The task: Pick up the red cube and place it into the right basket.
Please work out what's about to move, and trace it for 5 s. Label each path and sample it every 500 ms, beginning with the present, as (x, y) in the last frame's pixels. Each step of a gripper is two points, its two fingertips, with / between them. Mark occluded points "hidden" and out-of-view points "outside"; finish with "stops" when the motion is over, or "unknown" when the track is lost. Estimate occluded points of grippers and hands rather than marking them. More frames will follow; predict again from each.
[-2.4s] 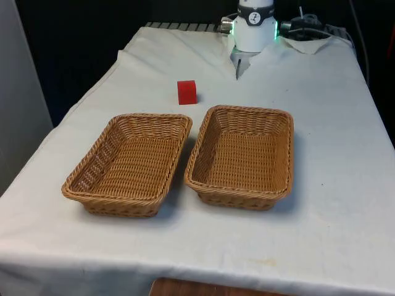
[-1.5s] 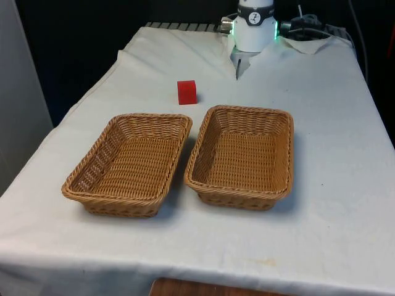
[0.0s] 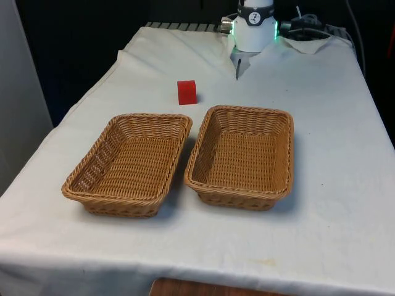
robot gripper: (202, 9)/(242, 7) (196, 22)/(235, 19) (190, 35)/(227, 32) (185, 48)/(221, 45) (179, 58)/(215, 55) (172, 71)/(207, 70) (175, 79)/(210, 77) (175, 86)/(210, 83) (172, 89)/(206, 88) (171, 93)/(205, 92) (175, 96)/(198, 96)

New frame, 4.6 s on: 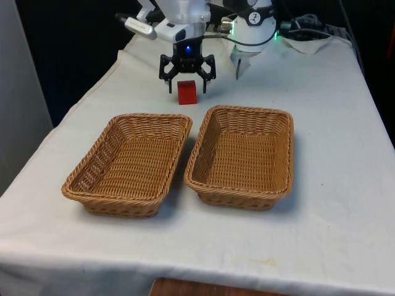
red cube: (187, 92) (186, 92) (182, 88) (178, 78) (171, 67) (162, 62) (159, 70) (156, 84) (153, 99) (151, 113) (136, 131)
robot gripper: (170, 93)/(204, 92) (176, 97)/(196, 97) (172, 92)/(193, 92) (168, 83)/(189, 82) (160, 72)/(183, 71) (150, 68)/(175, 67) (147, 76)/(173, 75) (144, 90)/(170, 89) (141, 105)/(167, 103) (138, 119)/(165, 118) (123, 136)/(151, 136)

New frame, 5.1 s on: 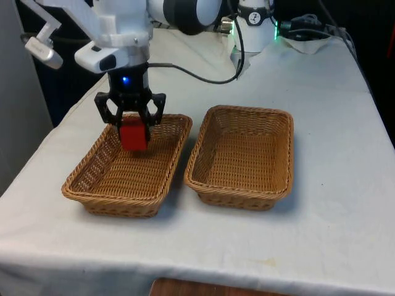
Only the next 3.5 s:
red cube: (133, 134) (131, 146) (132, 151) stops
robot gripper: (120, 140)/(148, 140) (117, 150)/(145, 150) (109, 146)/(151, 147) (120, 135)/(165, 135) (134, 121)/(181, 121) (148, 108)/(197, 106) (162, 100)/(211, 96) (176, 92)/(224, 87)

